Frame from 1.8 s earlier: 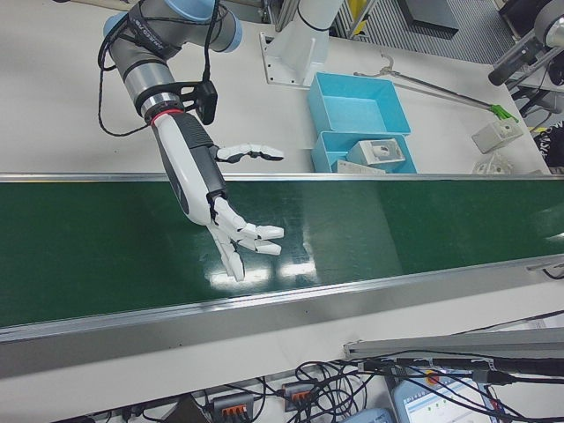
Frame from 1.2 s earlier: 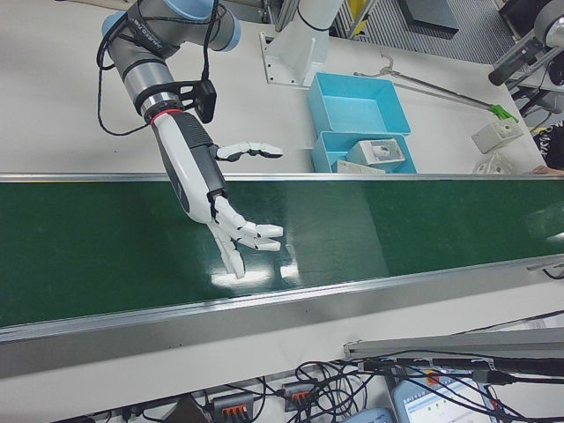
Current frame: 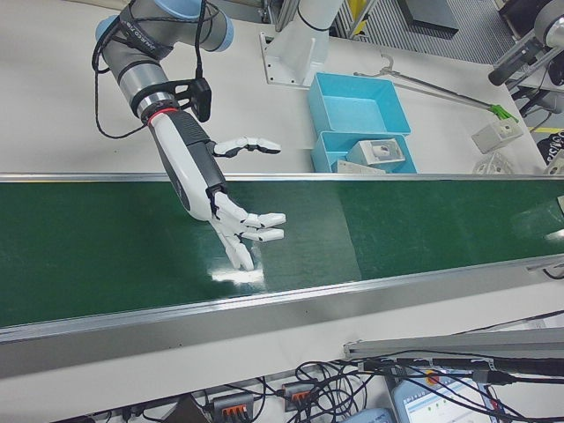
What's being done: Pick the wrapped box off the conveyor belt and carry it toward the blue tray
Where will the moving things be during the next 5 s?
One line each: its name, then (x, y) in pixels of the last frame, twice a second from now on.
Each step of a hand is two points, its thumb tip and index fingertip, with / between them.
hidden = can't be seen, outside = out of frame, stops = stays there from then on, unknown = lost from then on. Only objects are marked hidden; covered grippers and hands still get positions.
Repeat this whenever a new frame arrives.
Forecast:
wrapped white box: (562, 196) (562, 196) (562, 197) (562, 198) (562, 198) (559, 199) (553, 200) (548, 200) (542, 200) (536, 200) (531, 200)
white five-fingered robot hand: (280, 149)/(285, 218) (278, 147)/(282, 220) (279, 145)/(283, 217) (280, 143)/(285, 214) (280, 142)/(285, 211) (278, 137)/(283, 211) (275, 131)/(280, 211) (272, 131)/(276, 211) (263, 150)/(265, 215) (255, 170)/(253, 219) (262, 169)/(260, 225)

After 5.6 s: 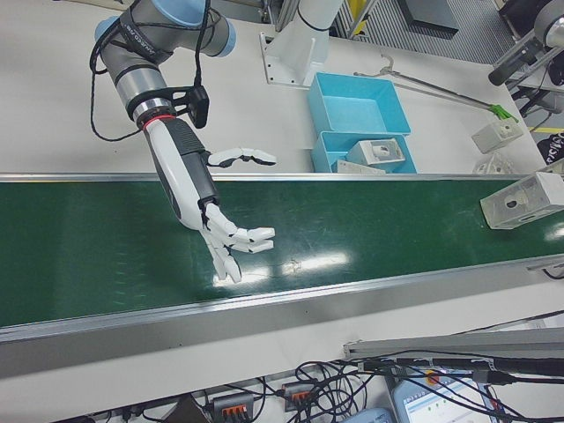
wrapped white box: (524, 201) (517, 201) (510, 201) (501, 202) (493, 202) (484, 202) (476, 203) (466, 203) (456, 203) (446, 204) (436, 204)
white five-fingered robot hand: (275, 161)/(273, 233) (264, 160)/(260, 241) (261, 159)/(258, 243) (264, 158)/(262, 241) (266, 157)/(266, 239) (265, 159)/(265, 240) (264, 161)/(264, 241) (263, 163)/(262, 247) (258, 166)/(256, 246) (255, 167)/(253, 244) (257, 167)/(255, 241)

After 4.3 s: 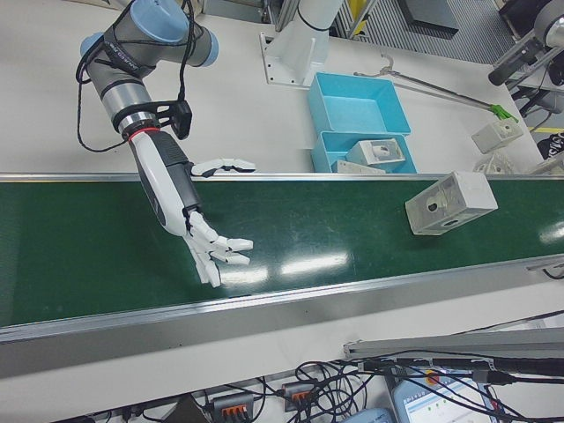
wrapped white box: (450, 204) (440, 204) (429, 204) (418, 204) (407, 205) (396, 205) (384, 205) (371, 206) (359, 206) (345, 206) (332, 207)
white five-fingered robot hand: (255, 167)/(252, 245) (256, 167)/(254, 242) (257, 166)/(256, 240) (258, 165)/(257, 240) (259, 164)/(258, 240) (260, 163)/(260, 240) (261, 164)/(261, 239) (261, 164)/(261, 238) (263, 164)/(263, 238) (264, 165)/(265, 237) (267, 165)/(269, 236)

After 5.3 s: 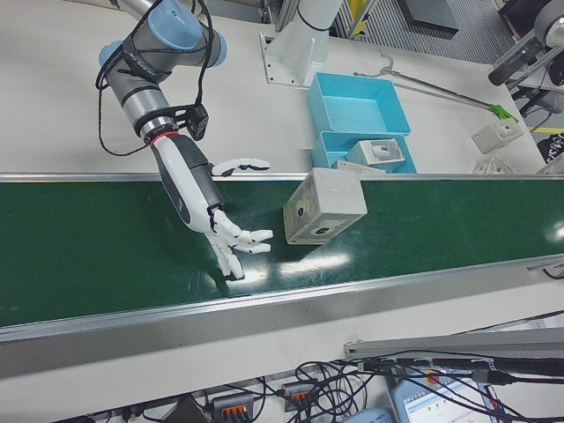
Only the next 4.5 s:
wrapped white box: (324, 207) (310, 207) (296, 208) (281, 208) (275, 202) (307, 171) (340, 141) (366, 131) (389, 134) (412, 137)
white five-fingered robot hand: (269, 166)/(272, 234) (270, 166)/(272, 234) (270, 166)/(272, 234) (269, 166)/(272, 234) (275, 160)/(278, 229) (307, 134)/(311, 204) (340, 108)/(344, 178) (365, 102)/(373, 167) (386, 109)/(399, 164) (407, 117)/(426, 161)

